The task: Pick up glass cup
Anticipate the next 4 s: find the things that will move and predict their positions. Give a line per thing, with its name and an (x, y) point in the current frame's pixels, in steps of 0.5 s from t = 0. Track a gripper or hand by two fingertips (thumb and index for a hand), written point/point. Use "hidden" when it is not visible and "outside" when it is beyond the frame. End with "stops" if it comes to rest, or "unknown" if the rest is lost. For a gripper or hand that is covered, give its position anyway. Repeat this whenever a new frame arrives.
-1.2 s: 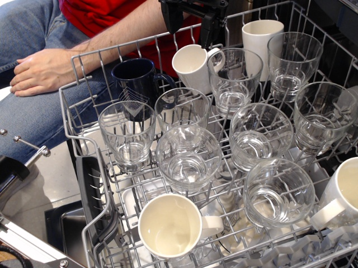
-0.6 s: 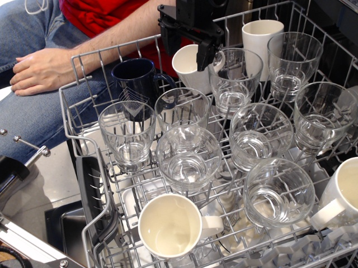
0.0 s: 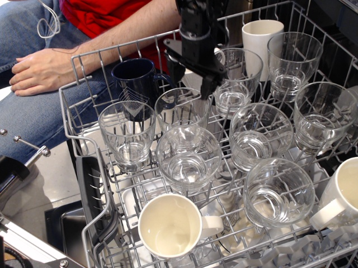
clear glass cup: (183, 118) (183, 118) (183, 118) (183, 119) (182, 119) (176, 124) (183, 116) (187, 97) (182, 64)
clear glass cup: (128, 135) (128, 135) (128, 135) (128, 135) (128, 135) (122, 136) (128, 137) (135, 138) (135, 138)
black robot gripper: (176, 83)/(204, 99) (182, 99)/(211, 114) (183, 115)/(213, 129) (185, 124)/(209, 134) (191, 125)/(205, 130) (193, 126)/(202, 130) (203, 113)/(211, 116) (208, 90)/(216, 93) (203, 54)/(211, 56)
human hand on the right: (16, 59)/(12, 71) (16, 60)/(11, 73) (17, 62)/(11, 75) (18, 63)/(11, 76) (18, 64)/(11, 77) (18, 64)/(11, 77) (18, 64)/(10, 77) (18, 65)/(8, 78) (15, 68)/(6, 78)
human hand on the left: outside (39, 11)/(23, 12) (42, 25)/(30, 24) outside outside outside outside outside outside

